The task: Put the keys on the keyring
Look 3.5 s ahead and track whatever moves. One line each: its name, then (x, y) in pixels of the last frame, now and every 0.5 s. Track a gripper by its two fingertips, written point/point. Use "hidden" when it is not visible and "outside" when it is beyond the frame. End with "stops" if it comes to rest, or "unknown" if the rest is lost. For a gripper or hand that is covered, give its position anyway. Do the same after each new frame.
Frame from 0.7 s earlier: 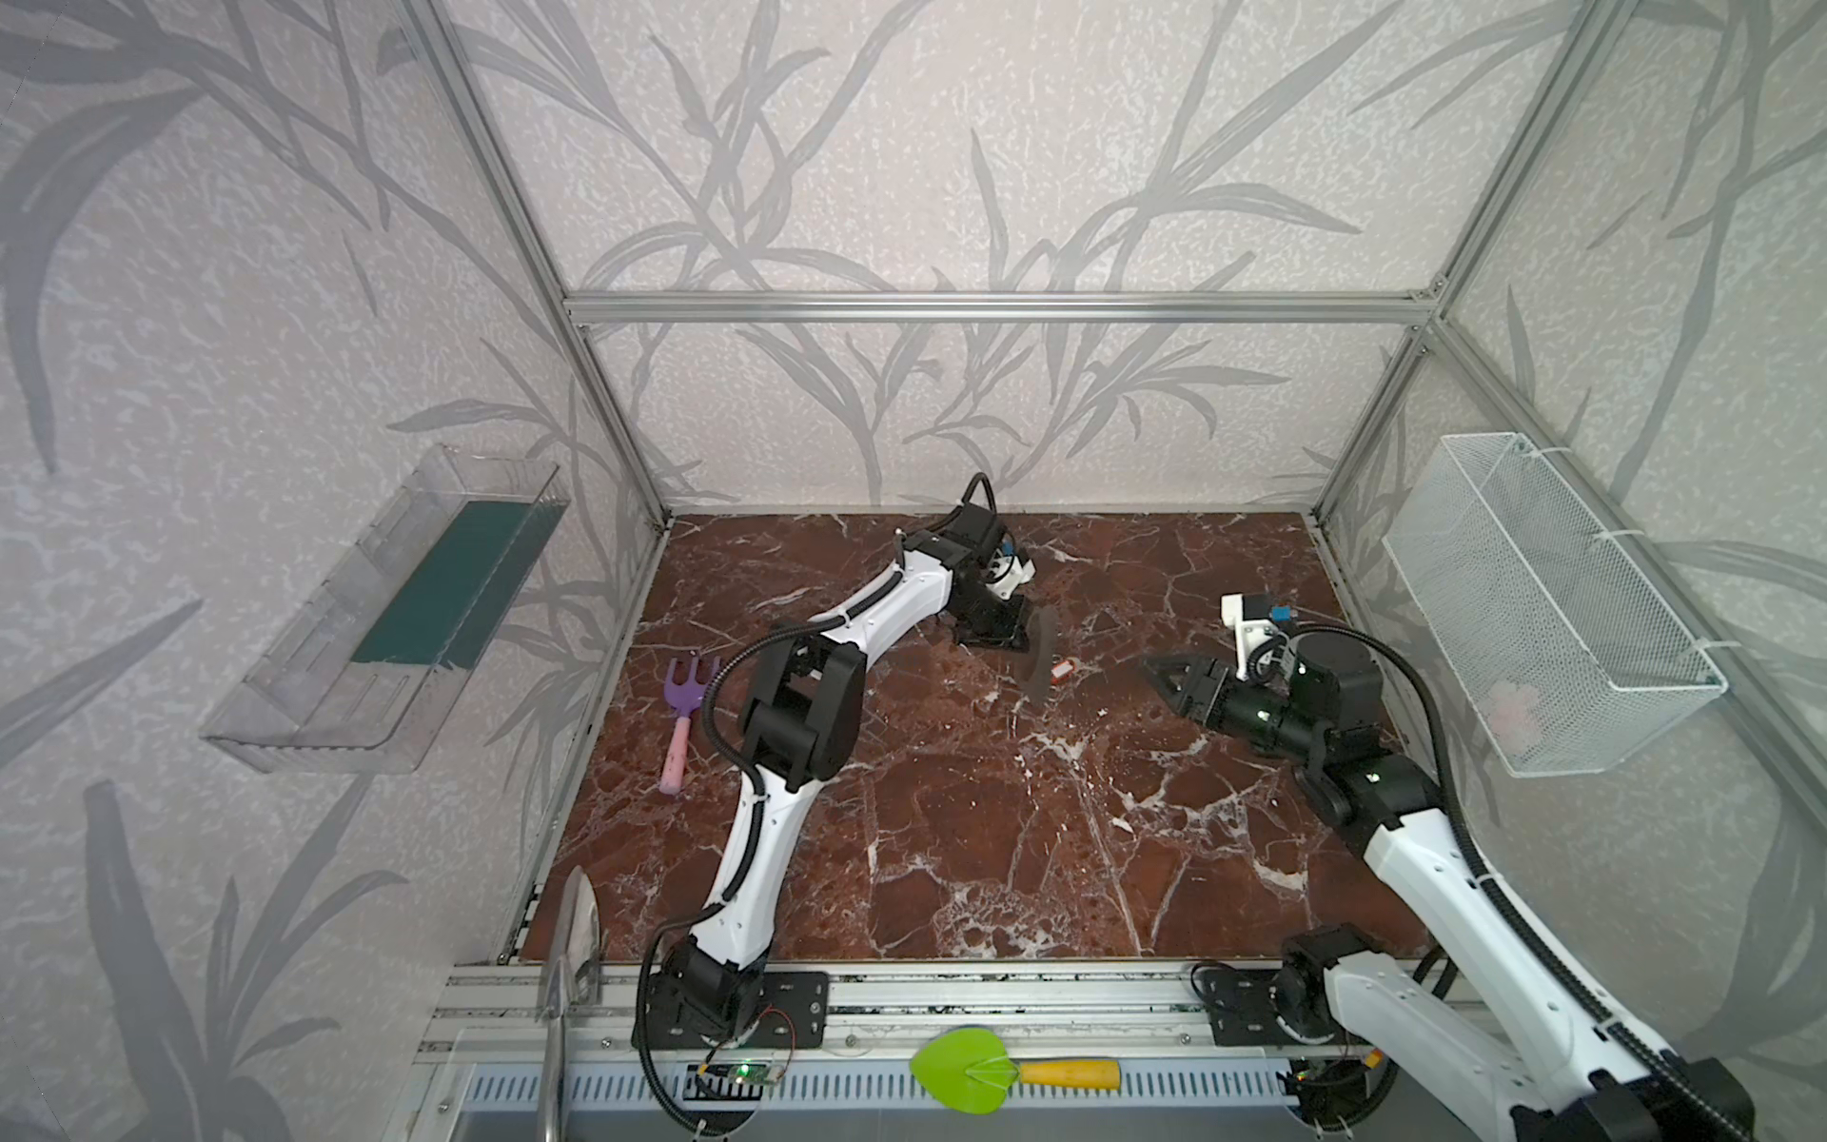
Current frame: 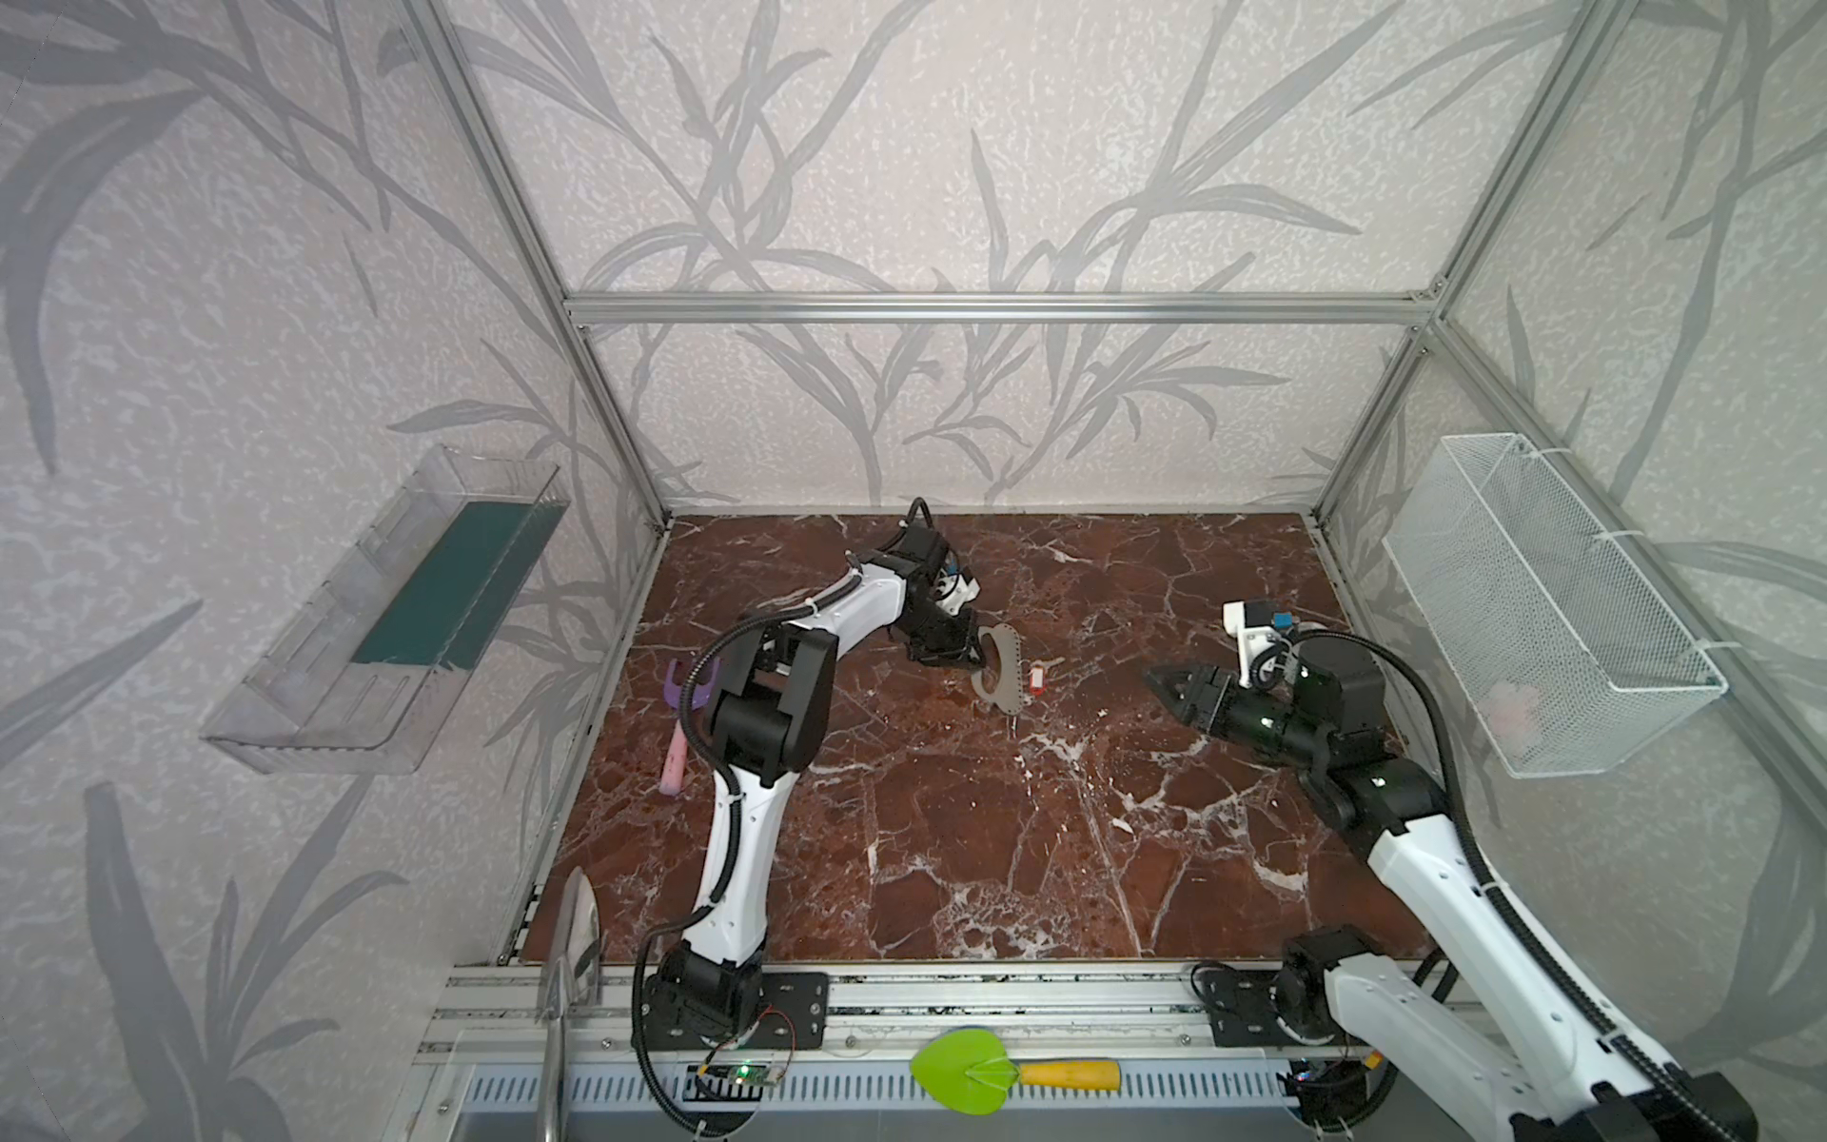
left gripper: (976, 665)/(982, 654) (974, 640)/(971, 613) (931, 637)/(929, 604) (869, 647)/(870, 613) (791, 685)/(779, 654) (794, 694)/(784, 663) (797, 703)/(788, 671) (799, 708)/(791, 677)
right gripper: (1148, 682)/(1150, 668) (1154, 694)/(1157, 677) (1170, 699)/(1167, 674) (1189, 705)/(1182, 669) (1213, 717)/(1210, 677) (1207, 726)/(1206, 688) (1200, 736)/(1202, 699) (1196, 742)/(1199, 705)

